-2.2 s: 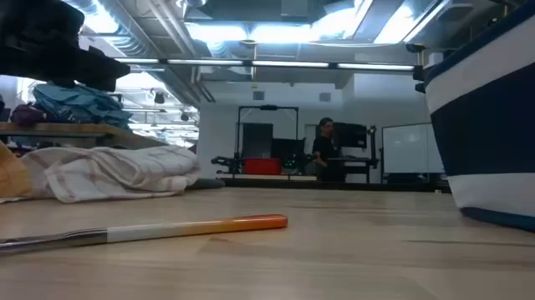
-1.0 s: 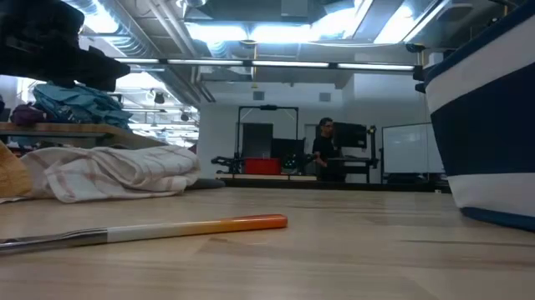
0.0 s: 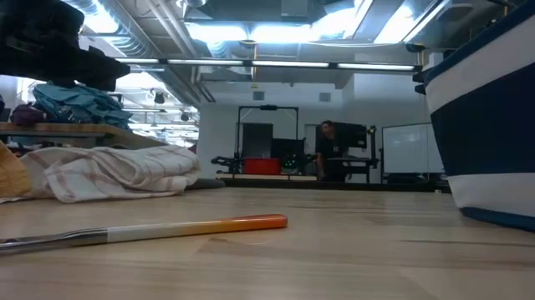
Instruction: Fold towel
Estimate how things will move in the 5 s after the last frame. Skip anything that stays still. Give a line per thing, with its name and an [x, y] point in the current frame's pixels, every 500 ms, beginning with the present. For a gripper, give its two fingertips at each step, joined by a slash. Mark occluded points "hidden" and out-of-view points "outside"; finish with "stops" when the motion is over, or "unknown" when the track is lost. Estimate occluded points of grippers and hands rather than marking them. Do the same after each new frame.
robot's left gripper: [128, 77]/[119, 74] [139, 46]/[133, 40] [136, 30]/[139, 28] [142, 55]/[145, 51] [139, 17]/[133, 7] [135, 78]/[130, 69] [136, 98]/[140, 94] [124, 64]/[129, 60] [137, 45]/[143, 44] [165, 91]/[171, 91] [153, 145]/[158, 146]
robot's right gripper: [412, 83]/[414, 93] [412, 78]/[415, 89] [419, 48]/[419, 64] [418, 51]/[419, 68] [417, 59]/[419, 76] [414, 56]/[411, 77] [402, 68]/[402, 88] [385, 57]/[387, 75] [378, 55]/[381, 72] stops

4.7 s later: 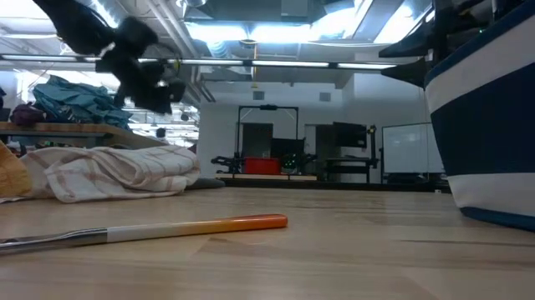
dark gray towel: [149, 173] [149, 173] [149, 173] [149, 173] [149, 173] [152, 168] [145, 141] [145, 119] [171, 105] [198, 100] [197, 99]
robot's left gripper: [165, 116]/[170, 116] [153, 145]/[159, 146] [149, 167]/[154, 168] [145, 176]/[150, 177] [151, 177]/[151, 177] [174, 133]/[174, 133] [202, 50]/[202, 50] outside outside outside outside
robot's right gripper: [378, 55]/[380, 72] [378, 60]/[380, 77] [378, 60]/[380, 77] [378, 61]/[380, 78] [378, 61]/[380, 78] [378, 61]/[380, 78] [379, 42]/[381, 60] [388, 13]/[389, 30] [387, 15]/[389, 32] [349, 34]/[355, 47] [286, 63]/[297, 71]

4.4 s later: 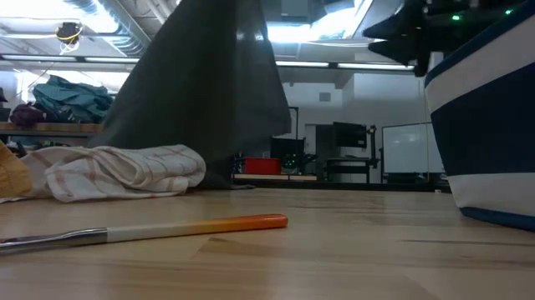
dark gray towel: [198, 100] [197, 99] [196, 98] [196, 97] [195, 97] [194, 97] [195, 96] [219, 94] [276, 90] [330, 89] [383, 88]
white plaid towel: [114, 172] [114, 172] [114, 172] [114, 172] [114, 172] [114, 172] [114, 172] [135, 172] [150, 172] stops
robot's right gripper: [362, 34]/[367, 47] [294, 56]/[304, 64] [282, 86]/[294, 89] [279, 101]/[290, 110] [277, 116]/[288, 124] [268, 123]/[279, 130] [270, 118]/[271, 119] [294, 46]/[294, 46] outside outside outside

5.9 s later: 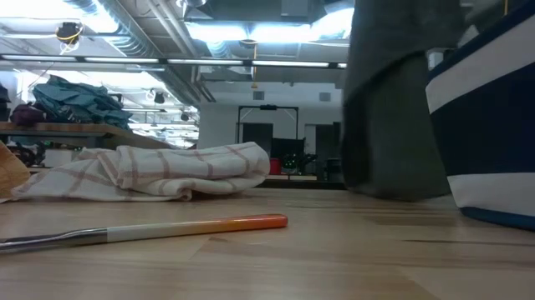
dark gray towel: [400, 90] [366, 97] [358, 99] [352, 101] [344, 102] [335, 104] [329, 105] [327, 107] [324, 109] stops
robot's left gripper: outside outside [386, 49]/[389, 50] [324, 77]/[332, 85] [348, 53]/[359, 58] [365, 5]/[381, 0] [354, 13]/[369, 2] [341, 35]/[356, 27] [306, 60]/[319, 66] [271, 58]/[278, 71] [252, 51]/[256, 64]

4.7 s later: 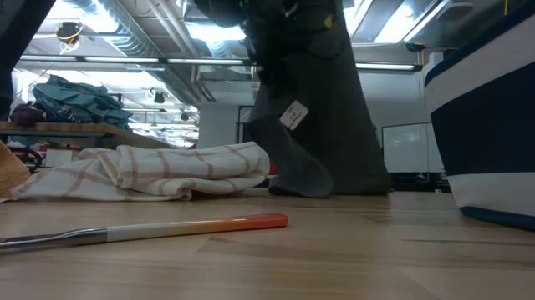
dark gray towel: [321, 112] [325, 110] [326, 108] [326, 108] [325, 109] [324, 109] [324, 108] [322, 102] [301, 88] [295, 76] [330, 75]
robot's left gripper: [262, 62]/[268, 75] [248, 31]/[255, 43] [299, 17]/[314, 15] [307, 38]/[323, 33] [310, 47]/[326, 40] [305, 56]/[318, 51] [307, 54]/[308, 54] [269, 19]/[269, 20] outside outside outside

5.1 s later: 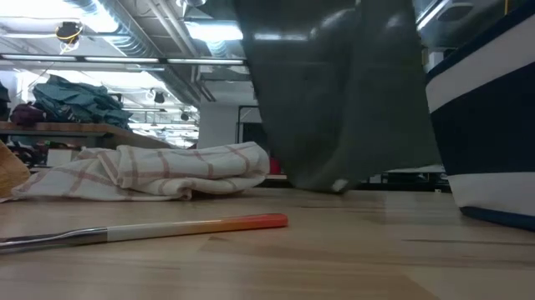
dark gray towel: [339, 75] [407, 81] [412, 80] [383, 76] [385, 78] [387, 80] [388, 80] [400, 82] [385, 85] [368, 88] [359, 90]
robot's left gripper: outside outside outside outside [355, 35]/[360, 46] [335, 18]/[343, 30] [289, 17]/[299, 29] outside outside outside [333, 11]/[349, 9]

